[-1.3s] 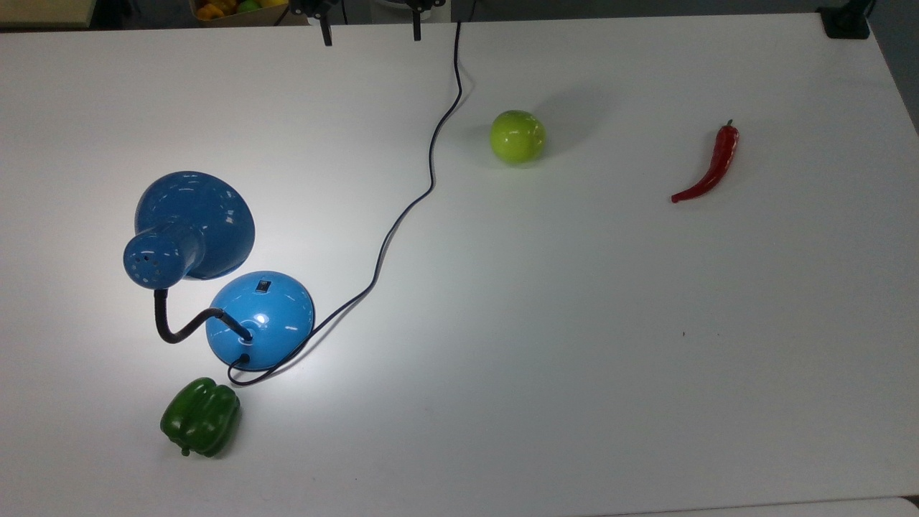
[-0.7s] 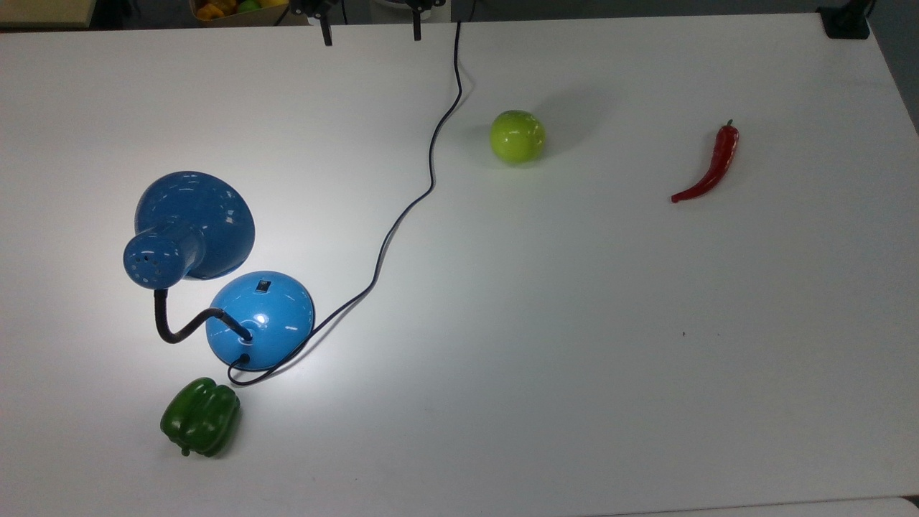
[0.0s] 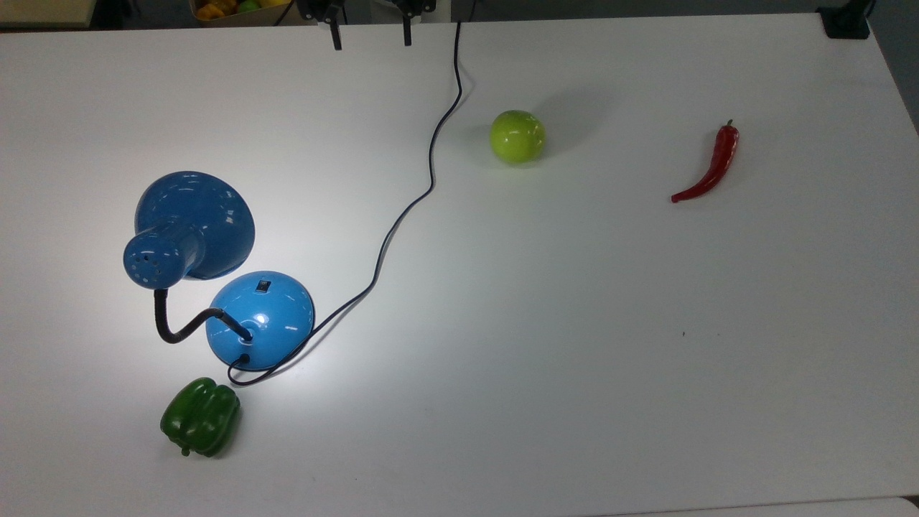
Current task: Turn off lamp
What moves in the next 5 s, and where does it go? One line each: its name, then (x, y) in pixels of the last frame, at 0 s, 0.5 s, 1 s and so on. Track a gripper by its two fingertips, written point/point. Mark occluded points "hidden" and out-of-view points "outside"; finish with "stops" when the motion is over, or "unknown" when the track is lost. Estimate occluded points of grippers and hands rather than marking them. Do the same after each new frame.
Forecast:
gripper: (338, 43)/(401, 38) (363, 47)/(378, 46) (371, 46)/(372, 46) (338, 49)/(339, 49) (297, 78)/(298, 78) (274, 141)/(274, 141) (262, 201)/(262, 201) (249, 242)/(250, 242) (253, 268)/(253, 269) (255, 277)/(256, 277) (262, 283)/(262, 283)

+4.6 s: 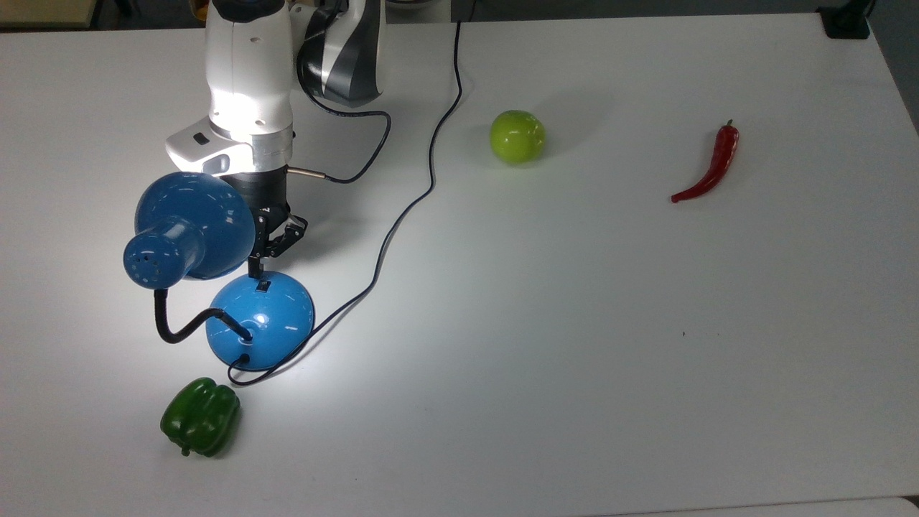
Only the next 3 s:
gripper: (255, 278)/(256, 279) (263, 284)/(264, 284) (264, 288)/(265, 288) (266, 287)/(266, 287) (274, 246)/(275, 246) (279, 160)/(302, 162) (250, 46)/(320, 58)

